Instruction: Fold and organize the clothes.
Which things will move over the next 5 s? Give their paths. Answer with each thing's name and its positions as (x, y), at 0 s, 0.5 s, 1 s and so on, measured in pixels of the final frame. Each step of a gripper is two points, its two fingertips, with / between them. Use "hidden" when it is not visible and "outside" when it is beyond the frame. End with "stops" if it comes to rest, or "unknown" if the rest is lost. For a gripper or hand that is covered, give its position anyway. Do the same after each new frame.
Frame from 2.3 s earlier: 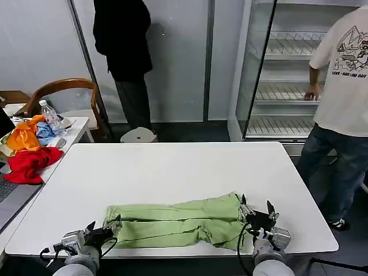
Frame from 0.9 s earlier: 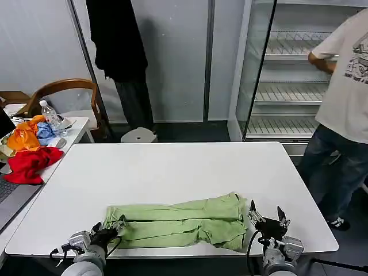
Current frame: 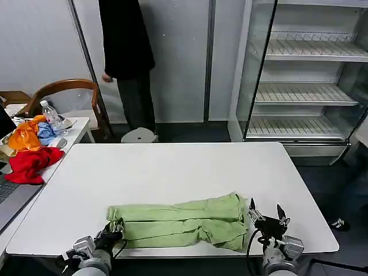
light green shirt: (181, 223) (174, 222) (163, 220) (150, 215) (150, 212) (158, 213) (166, 215) (168, 216) stops
robot's left gripper: (117, 222)/(117, 222) (114, 220)/(114, 220) (97, 208)/(97, 208) (82, 186)/(83, 186) (94, 180)/(94, 180) (121, 185)/(121, 185) (141, 185)/(142, 185) (160, 192)/(161, 192) (163, 199)/(184, 197) (158, 195)/(179, 194) (133, 185)/(154, 183)
robot's right gripper: (253, 198)/(276, 203) (252, 197)/(274, 202) (250, 197)/(272, 202) (249, 198)/(271, 203) (248, 199)/(270, 203) (249, 199)/(272, 204) (251, 199)/(274, 204) (250, 198)/(273, 203) (250, 198)/(272, 203) (247, 198)/(269, 203) (244, 191)/(267, 196)

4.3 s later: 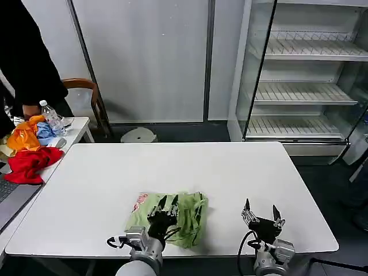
light green shirt: (170, 218) (170, 218) (170, 218) (170, 218) (170, 218) (170, 218) (171, 218) (171, 218) (162, 212) (146, 205) (124, 194)
robot's left gripper: (162, 196)/(182, 195) (145, 188)/(166, 186) (121, 188)/(142, 186) (116, 200)/(137, 198) (120, 210)/(140, 207) (126, 212)/(145, 210) (141, 210)/(141, 210) (141, 212)/(142, 212) (133, 206)/(133, 206) (118, 196)/(118, 196) (99, 184)/(99, 184)
robot's right gripper: (249, 198)/(272, 203) (245, 195)/(267, 200) (244, 190)/(267, 195) (247, 189)/(270, 193) (248, 190)/(271, 195) (248, 192)/(270, 196) (249, 193)/(272, 198) stops

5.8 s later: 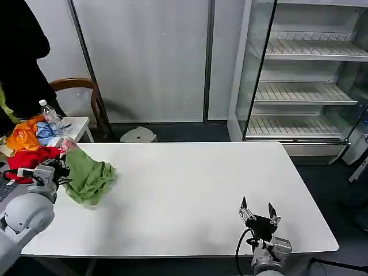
light green shirt: (86, 175) (101, 178) (116, 181) (132, 186) (152, 189) (164, 190) (167, 192) (170, 193) stops
robot's left gripper: (66, 155)/(66, 155) (78, 154)/(78, 154) (120, 171)/(120, 171) (151, 180)/(151, 180) (175, 184)/(176, 184) (180, 179)/(200, 182) (179, 171)/(198, 174) (151, 160)/(171, 161) (135, 154)/(155, 154) (128, 156)/(148, 154) (120, 159)/(140, 157)
robot's right gripper: (246, 196)/(268, 201) (245, 196)/(267, 201) (245, 196)/(267, 201) (242, 196)/(264, 201) (242, 197)/(264, 202) (240, 198)/(262, 203) (237, 197)/(259, 201) (231, 189)/(253, 192) (237, 180)/(259, 182) (240, 178)/(263, 179) (246, 179)/(268, 181)

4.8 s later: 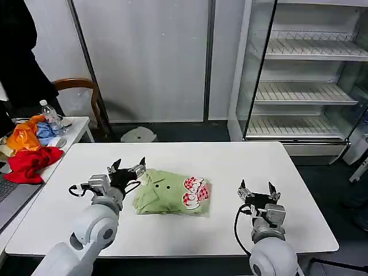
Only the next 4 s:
robot's left gripper: (124, 158)/(144, 156) (114, 161)/(134, 158) (105, 162)/(125, 160) (101, 164)/(121, 161) (102, 166)/(122, 163) stops
robot's right gripper: (244, 179)/(266, 181) (247, 183)/(269, 184) (247, 185)/(269, 186) (247, 187)/(269, 187) (247, 186)/(268, 186) (246, 185)/(267, 186) stops

